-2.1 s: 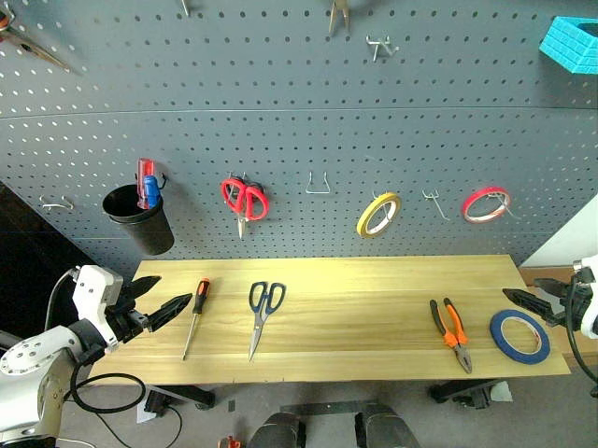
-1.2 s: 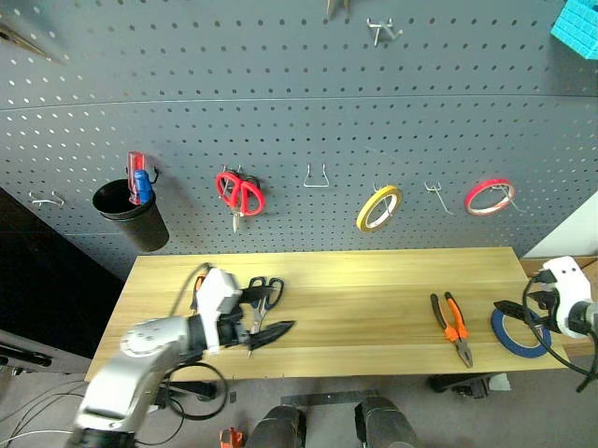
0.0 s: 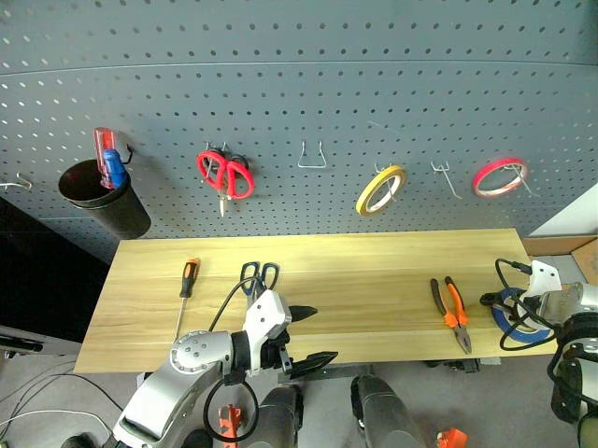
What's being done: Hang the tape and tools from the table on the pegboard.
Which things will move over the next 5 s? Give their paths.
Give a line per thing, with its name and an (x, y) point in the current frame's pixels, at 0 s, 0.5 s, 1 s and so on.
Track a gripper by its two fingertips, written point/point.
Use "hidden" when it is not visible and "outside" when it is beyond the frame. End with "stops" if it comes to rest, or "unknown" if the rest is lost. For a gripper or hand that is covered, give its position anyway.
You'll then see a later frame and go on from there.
blue tape roll: (521, 315) (521, 315) (521, 314) (493, 267) (453, 198) (427, 183) (406, 175) (411, 179) stops
orange and black pliers: (452, 315) (451, 314) (455, 315) (438, 301) (435, 299) stops
blue-handled scissors: (256, 295) (254, 295) (256, 293) (242, 301) stops
black and orange screwdriver: (185, 294) (184, 294) (186, 292) (170, 303) stops
left gripper: (318, 311)/(338, 353) (314, 309)/(335, 351) (325, 273)/(347, 315) (320, 237)/(345, 275) (318, 220)/(348, 257) (314, 224)/(344, 260) (315, 222)/(345, 258) (313, 252)/(336, 292) (312, 276)/(329, 320) stops
right gripper: (480, 301)/(509, 296) (493, 302)/(505, 299) (492, 303)/(504, 299) (466, 281)/(482, 275) (420, 220)/(437, 213) (398, 204)/(413, 197) (377, 207)/(404, 196) (399, 254)/(425, 241) (419, 294)/(445, 281) (424, 307)/(450, 298) (426, 305)/(444, 298)

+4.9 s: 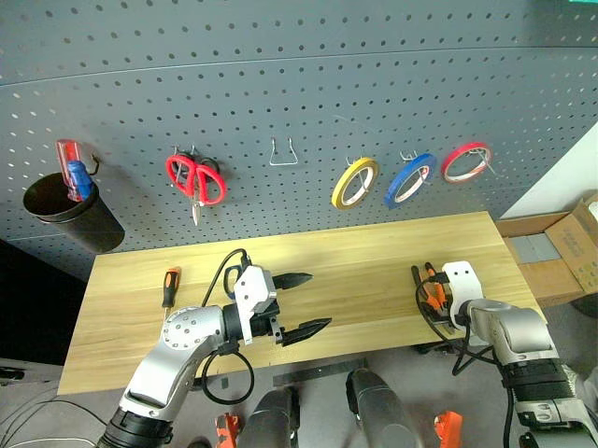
blue tape roll: (410, 180) (413, 180) (420, 181) (425, 183) (431, 186) (430, 186) (429, 186) stops
orange and black pliers: (434, 298) (431, 292) (377, 270) (300, 86) (267, 75) (270, 97) (283, 117) (293, 133) (313, 142) (318, 145) (318, 145)
blue-handled scissors: (239, 301) (240, 301) (244, 300) (249, 298) stops
black and orange screwdriver: (167, 305) (168, 304) (171, 302) (175, 300) hidden hidden hidden hidden hidden (183, 297) (183, 297)
left gripper: (313, 275)/(332, 319) (313, 275)/(333, 319) (282, 228)/(311, 259) (236, 194)/(281, 218) (227, 199)/(278, 221) (228, 202)/(279, 224) (229, 202)/(279, 225) (225, 204)/(277, 224) (219, 218)/(266, 233) (224, 264)/(263, 274) (221, 283)/(256, 289)
right gripper: (428, 307)/(446, 301) (418, 297)/(439, 290) (367, 287)/(385, 266) (283, 121)/(318, 89) (245, 91)/(285, 63) (254, 117)/(288, 91) (266, 134)/(299, 112) (270, 147)/(309, 126) (284, 176)/(323, 151) (312, 310)/(324, 267) (294, 310)/(308, 267)

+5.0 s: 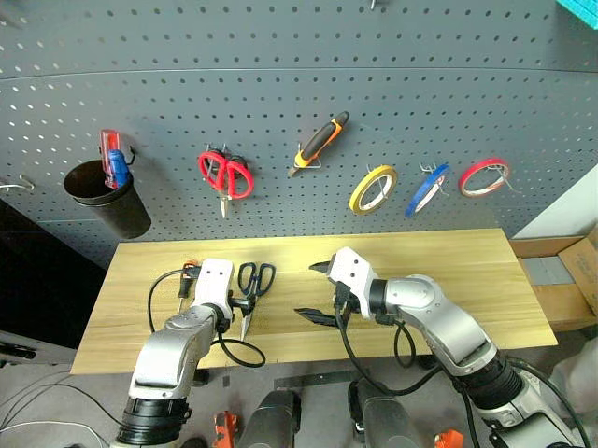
blue-handled scissors: (252, 296) (253, 296) (253, 293) (244, 270) (222, 220) (227, 203) (226, 196) (227, 193) (233, 193) (229, 193) (228, 192)
black and orange screwdriver: (183, 297) (184, 297) (182, 298) (185, 296) hidden hidden hidden hidden (185, 297) (183, 298) (191, 285)
left gripper: (221, 283)/(256, 289) (234, 301)/(266, 311) (245, 300)/(254, 303) (235, 279)/(244, 282) (216, 233)/(229, 235) (226, 219)/(236, 223) (215, 219)/(235, 221) (180, 251)/(218, 252) (165, 288)/(201, 291) (175, 286)/(201, 289) (188, 273)/(203, 275)
right gripper: (294, 310)/(308, 267) (295, 301)/(312, 260) (297, 299)/(313, 258) (286, 280)/(303, 236) (284, 243)/(304, 196) (288, 223)/(309, 179) (287, 221)/(309, 178) (282, 236)/(303, 193) (281, 277)/(298, 234) (286, 309)/(300, 267) (284, 301)/(296, 257)

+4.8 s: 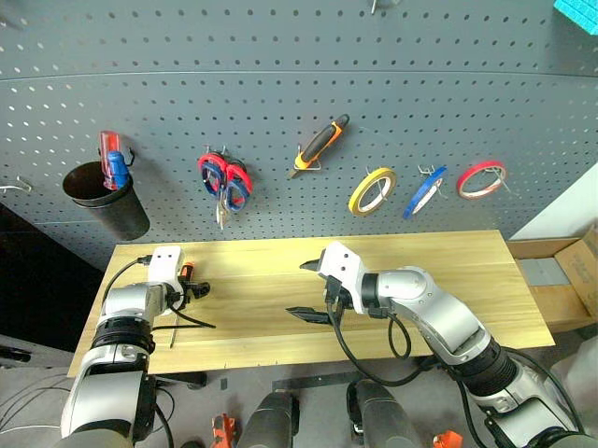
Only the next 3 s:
blue tape roll: (425, 192) (432, 194) (434, 200) (434, 205) (428, 206) (423, 206) (420, 206)
orange and black pliers: (319, 147) (327, 147) (331, 153) (331, 159) (327, 161) (325, 161) (320, 162)
blue-handled scissors: (224, 193) (233, 191) (239, 195) (242, 198) (238, 198) stops
black and orange screwdriver: (182, 298) (204, 265) (140, 164) (81, 107) (93, 138) (118, 174) (126, 188)
left gripper: (180, 285)/(195, 287) (200, 257)/(213, 259) (130, 160)/(152, 160) (65, 102)/(93, 101) (74, 128)/(100, 126) (120, 153)/(155, 159) (188, 189)/(231, 204)
right gripper: (286, 309)/(299, 267) (281, 290)/(291, 241) (267, 258)/(278, 204) (248, 215)/(268, 161) (241, 196)/(267, 146) (258, 215)/(277, 164) (301, 250)/(309, 200)

